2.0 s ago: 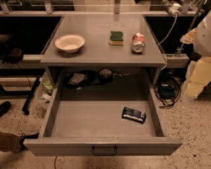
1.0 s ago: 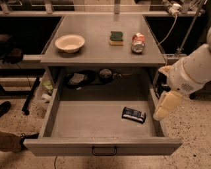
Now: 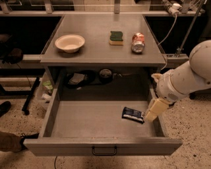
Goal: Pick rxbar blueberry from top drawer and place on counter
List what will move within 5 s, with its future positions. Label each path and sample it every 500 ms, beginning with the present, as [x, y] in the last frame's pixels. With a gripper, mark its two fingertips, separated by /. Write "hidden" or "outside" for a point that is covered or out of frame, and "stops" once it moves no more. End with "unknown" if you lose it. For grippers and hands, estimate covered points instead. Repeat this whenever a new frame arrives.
dark blue RXBAR snack bar: [134, 115] [134, 115] [134, 115] [134, 115] [134, 115] [134, 115] [134, 115] [134, 116] [135, 114] [137, 113] [138, 107]
robot gripper with yellow fingers: [146, 121]/[152, 76] [143, 122]/[148, 79] [139, 123]/[143, 83] [136, 125]/[139, 87] [134, 127]/[134, 91] [133, 129]/[131, 94] [132, 128]/[130, 101] [132, 123]/[130, 107] [132, 118]/[131, 107] [133, 117]/[133, 105] [134, 111]/[134, 98]

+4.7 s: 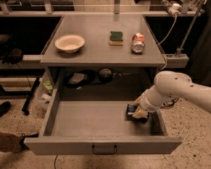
dark blue RXBAR snack bar: [138, 113] [138, 104] [138, 95] [135, 86] [131, 77] [126, 67] [116, 56] [112, 51] [111, 49] [111, 48] [111, 47]
robot gripper with yellow fingers: [134, 116]/[134, 104] [134, 108]/[134, 96] [135, 100]/[135, 87] [131, 91]/[131, 78] [127, 82]/[128, 69] [121, 72]/[122, 59] [112, 60]/[114, 48] [108, 53]/[111, 42] [106, 51]/[110, 41] [106, 50]/[109, 41] [106, 49]/[109, 40]

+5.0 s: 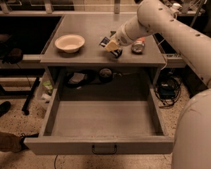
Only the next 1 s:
dark blue RXBAR snack bar: [111, 47] [109, 50] [109, 54]
robot gripper with yellow fingers: [106, 49]/[109, 40] [103, 51]/[110, 39] [102, 57]/[114, 36]

